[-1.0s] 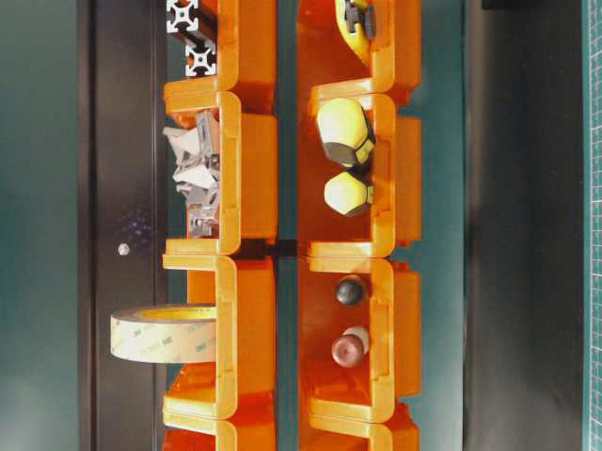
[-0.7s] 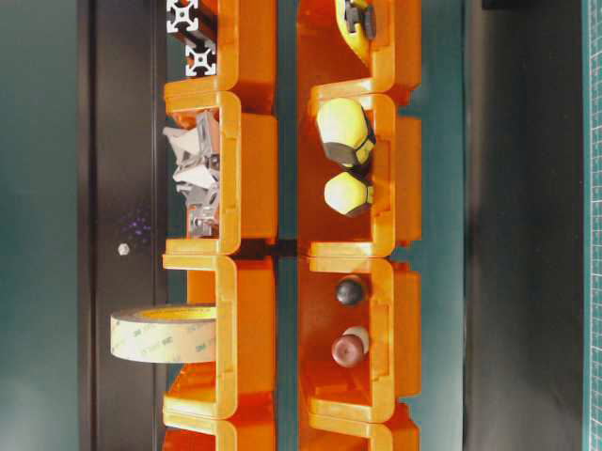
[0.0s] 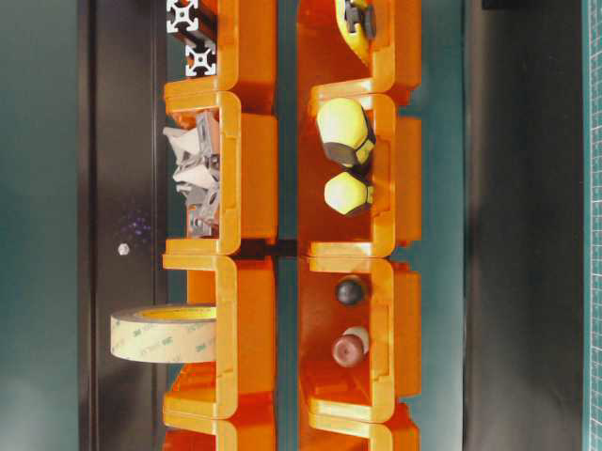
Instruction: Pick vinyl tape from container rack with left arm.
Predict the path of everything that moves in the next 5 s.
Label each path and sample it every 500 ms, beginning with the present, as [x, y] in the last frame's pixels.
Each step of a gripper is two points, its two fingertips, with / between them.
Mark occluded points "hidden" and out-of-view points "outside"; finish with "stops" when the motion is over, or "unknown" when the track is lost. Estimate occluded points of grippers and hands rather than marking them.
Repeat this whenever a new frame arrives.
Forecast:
red vinyl tape roll: [192, 443] [192, 443] [192, 443] [192, 443] [192, 443] [178, 443] [97, 439] [59, 417] [342, 386] [478, 353] [507, 341]
black robot gripper: outside outside outside outside outside outside outside outside [406, 383]/[442, 413] [488, 357]/[523, 381] [517, 345]/[553, 368]

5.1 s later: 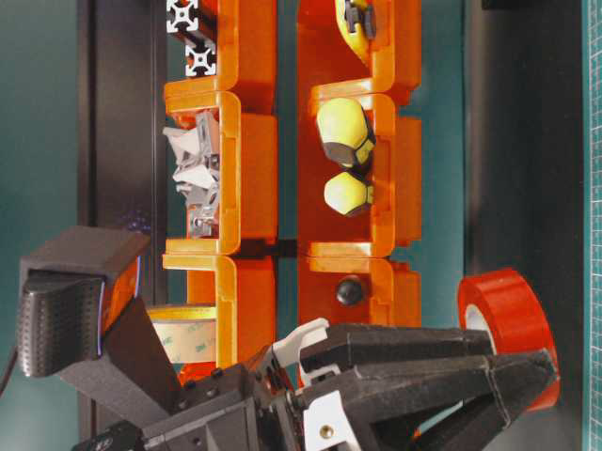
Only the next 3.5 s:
black robot gripper: [519, 344]/[555, 366] [486, 331]/[546, 392] [448, 341]/[499, 405] outside outside outside outside outside

